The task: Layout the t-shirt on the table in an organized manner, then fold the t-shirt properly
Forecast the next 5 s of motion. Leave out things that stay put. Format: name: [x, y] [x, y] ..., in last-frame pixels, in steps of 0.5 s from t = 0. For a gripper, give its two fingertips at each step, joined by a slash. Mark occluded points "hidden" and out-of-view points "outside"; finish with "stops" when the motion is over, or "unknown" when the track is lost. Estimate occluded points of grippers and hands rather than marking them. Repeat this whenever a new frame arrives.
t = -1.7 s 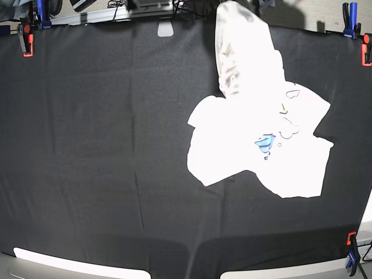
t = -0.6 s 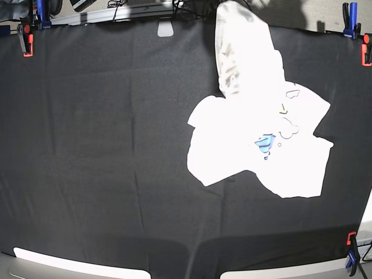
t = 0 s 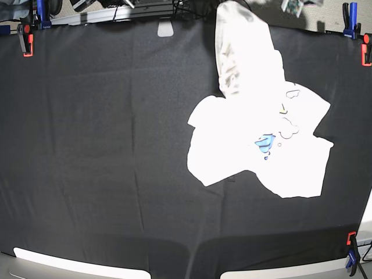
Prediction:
white printed t-shirt: [256, 121] [256, 121] [256, 121] [256, 120] [256, 119] [256, 119] [256, 119] [256, 119] [252, 119] [243, 120] [188, 116]
robot's left gripper: [294, 6]/outside [298, 65]/[271, 55] [307, 133]/[277, 123] [307, 129]/[278, 120] stops
robot's right gripper: outside [161, 42]/[137, 58] [193, 108]/[167, 118] [230, 99]/[206, 106] [226, 95]/[203, 105] [227, 103]/[204, 120] [211, 121]/[186, 134] [220, 105]/[200, 120] [215, 103]/[215, 104] [162, 117]/[162, 117] [50, 128]/[49, 128]

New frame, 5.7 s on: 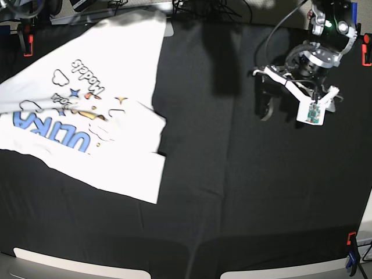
white printed t-shirt: [93, 108] [92, 107] [91, 107] [90, 107] [90, 107] [90, 107] [90, 107] [90, 106] [96, 106] [106, 106] [117, 107]
robot's left gripper: [293, 128]/[263, 119] [241, 118]/[213, 102] [151, 79]/[132, 63] [162, 93]/[139, 80] [151, 80]/[130, 66] [139, 77]/[129, 70] [135, 73]/[134, 73] [140, 70]/[139, 70] [157, 69]/[157, 68] [168, 69]/[167, 68] [212, 94]/[211, 94]
robot's right gripper: outside outside outside outside outside outside outside outside [90, 156]/[76, 164] [97, 159]/[83, 162] [40, 144]/[26, 145]

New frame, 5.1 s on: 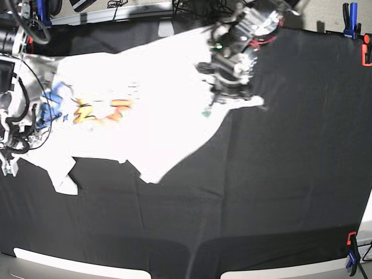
white printed t-shirt: [119, 108] [130, 109] [146, 108] [152, 107] stops
robot's left gripper: [233, 98]/[232, 97] [257, 95]/[257, 94] [282, 109]/[268, 99] [258, 127]/[239, 117] [203, 167]/[185, 152] [198, 174]/[181, 162] [202, 166]/[186, 155] stops
robot's right gripper: [35, 143]/[21, 143] [40, 150]/[27, 150] [39, 162]/[25, 162] [39, 162]/[25, 162] [39, 160]/[25, 161] [39, 161]/[25, 161] [41, 163]/[28, 162] [53, 177]/[39, 177] [72, 182]/[60, 181] [68, 186]/[56, 186] [62, 184]/[49, 182]

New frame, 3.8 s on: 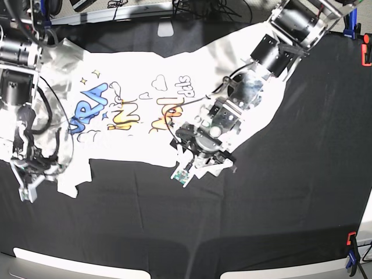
white printed t-shirt: [152, 107] [152, 107] [152, 107] [152, 107] [152, 107] [152, 107] [153, 108] [153, 109] [159, 122] [162, 132] [165, 135]
robot's left gripper: [201, 168]/[185, 156] [201, 168]/[185, 156] [201, 167]/[185, 156] [201, 167]/[186, 155] [195, 176]/[179, 165] [205, 169]/[191, 157] [208, 169]/[201, 160] [221, 191]/[220, 190] [267, 214]/[266, 214] [282, 204]/[282, 203] [293, 223]/[293, 223]
robot's right gripper: [59, 179]/[46, 179] [76, 178]/[63, 178] [63, 185]/[50, 184] [72, 175]/[59, 174] [68, 177]/[68, 177] [68, 176]/[68, 176] [68, 176]/[68, 176] [68, 182]/[67, 182] [58, 220]/[57, 220] [65, 219]/[64, 219] [78, 234]/[77, 234]

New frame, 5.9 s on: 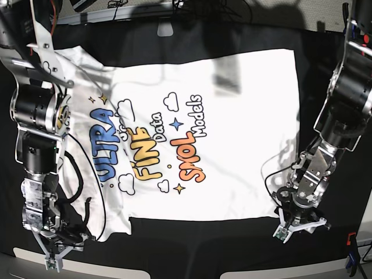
robot's left gripper: [300, 231]/[288, 223] [299, 220]/[287, 212] [273, 160]/[260, 148] [276, 103]/[263, 91] [269, 97]/[255, 87] [267, 98]/[253, 88] stops
robot's right gripper: [80, 245]/[63, 243] [100, 228]/[85, 229] [81, 177]/[66, 184] [101, 112]/[87, 130] [100, 25]/[89, 43] [55, 42]/[47, 60] [73, 29]/[69, 47] [81, 35]/[78, 52] [85, 40]/[83, 50] [81, 39]/[78, 49] [86, 46]/[82, 56]

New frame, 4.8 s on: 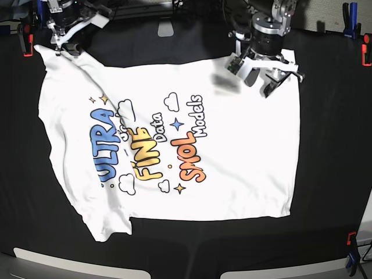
white printed t-shirt: [170, 141] [170, 141] [169, 140] [168, 139] [168, 137] [167, 135] [167, 135] [167, 135] [169, 130] [172, 125] [173, 123]
robot's left gripper: [266, 98]/[252, 88] [266, 98]/[252, 88] [266, 98]/[252, 88] [270, 95]/[255, 85] [293, 65]/[285, 52] [291, 63]/[284, 49] [295, 65]/[289, 54] [291, 59]/[291, 59] [306, 55]/[306, 55] [321, 60]/[320, 60] [317, 70]/[316, 69]
robot's right gripper: [83, 41]/[80, 51] [84, 48]/[81, 58] [83, 48]/[83, 48] [107, 17]/[107, 17] [104, 19]/[104, 20] [104, 19]/[104, 20] [104, 19]/[104, 20] [105, 21]/[104, 21] [119, 3]/[119, 3] [115, 4]/[115, 5] [116, 22]/[116, 23]

